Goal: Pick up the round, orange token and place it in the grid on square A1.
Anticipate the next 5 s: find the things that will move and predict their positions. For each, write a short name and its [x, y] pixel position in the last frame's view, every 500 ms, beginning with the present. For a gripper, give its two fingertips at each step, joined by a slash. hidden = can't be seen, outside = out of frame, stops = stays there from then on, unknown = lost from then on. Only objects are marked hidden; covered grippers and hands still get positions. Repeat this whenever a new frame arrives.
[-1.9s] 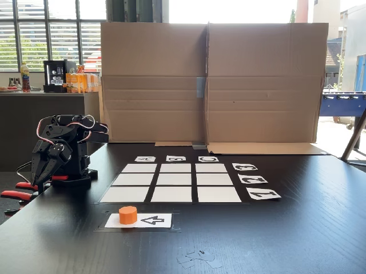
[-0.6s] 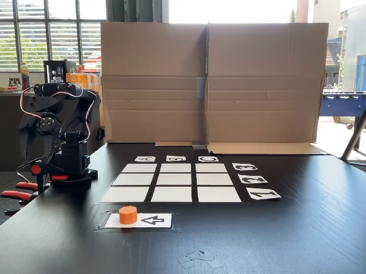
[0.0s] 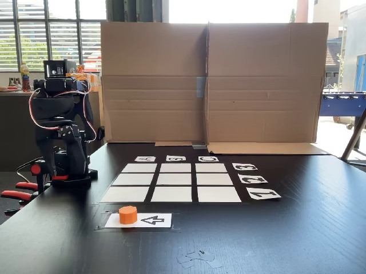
round orange token: [128, 215] [128, 215] [128, 215] [128, 215] [128, 215] [128, 215] [127, 203] [121, 177] [110, 141] [114, 157] [119, 173]
black robot gripper: [55, 177]/[80, 176] [75, 189]/[103, 185] [95, 201]/[126, 194] [115, 212]/[149, 203] [114, 217]/[148, 210] [115, 221]/[142, 216] [116, 209]/[140, 205] [112, 183]/[132, 180] [102, 148]/[121, 145] [106, 164]/[125, 160] [111, 179]/[128, 175]

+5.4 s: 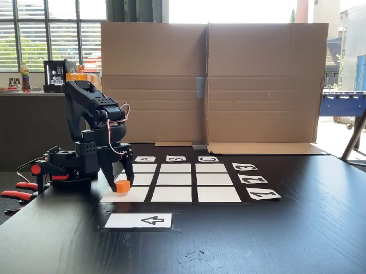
black robot gripper: [114, 192]/[131, 187] [114, 194]/[130, 189] [114, 195]/[132, 189] [114, 196]/[136, 188] [95, 178]/[123, 170] [63, 148]/[96, 139] [37, 130]/[72, 123] [34, 163]/[57, 160] [34, 181]/[50, 180] [34, 190]/[47, 188] [35, 195]/[45, 192]

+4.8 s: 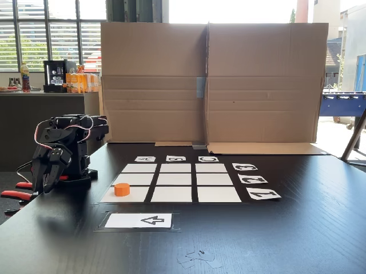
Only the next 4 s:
black robot gripper: [35, 195]/[45, 194] [34, 195]/[43, 192] [35, 195]/[41, 193] stops

